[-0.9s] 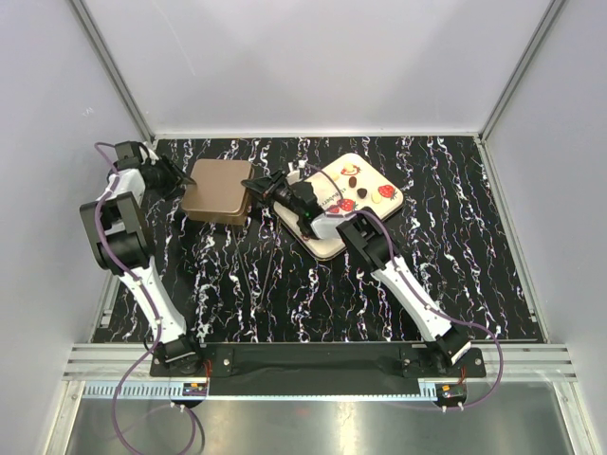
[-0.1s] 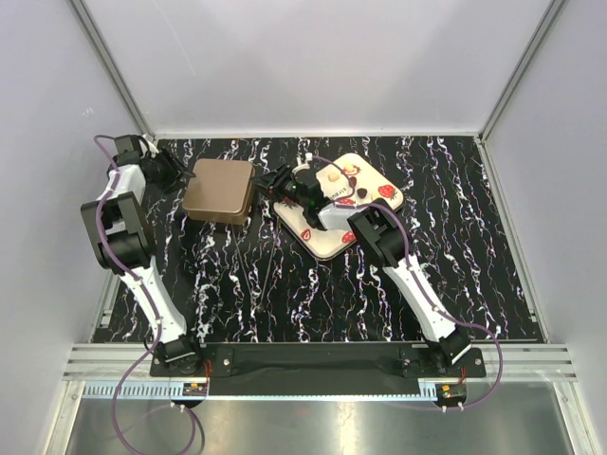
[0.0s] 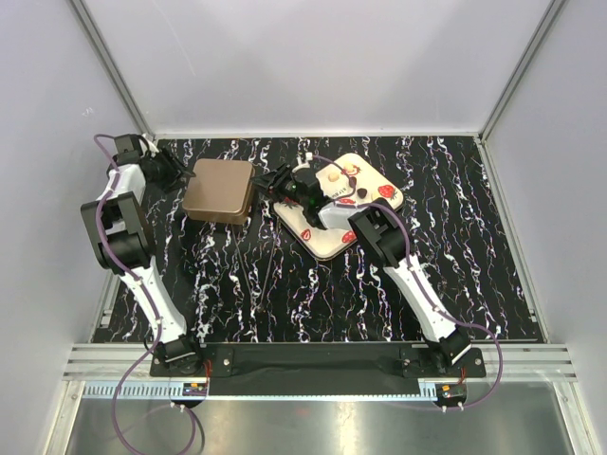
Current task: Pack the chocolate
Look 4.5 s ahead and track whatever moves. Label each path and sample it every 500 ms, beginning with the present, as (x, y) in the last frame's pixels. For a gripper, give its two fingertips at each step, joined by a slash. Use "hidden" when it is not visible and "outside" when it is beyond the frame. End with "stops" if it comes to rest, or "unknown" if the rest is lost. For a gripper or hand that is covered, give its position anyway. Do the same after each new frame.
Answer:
robot's left gripper: (186, 183)/(195, 174) (186, 181)/(195, 172) (188, 183)/(197, 175) (195, 179)/(203, 172) (187, 176)/(199, 168) (195, 158)/(196, 157) (205, 169)/(205, 168) (184, 160)/(187, 157) (231, 165)/(247, 164) (247, 209)/(274, 217)
robot's right gripper: (253, 180)/(257, 186) (254, 180)/(262, 188) (245, 164)/(256, 171) (249, 172)/(259, 177) (251, 175)/(261, 180) (248, 167)/(248, 167) (245, 178)/(245, 178) (250, 175)/(250, 175) (287, 161)/(312, 166) (361, 218)/(394, 225)

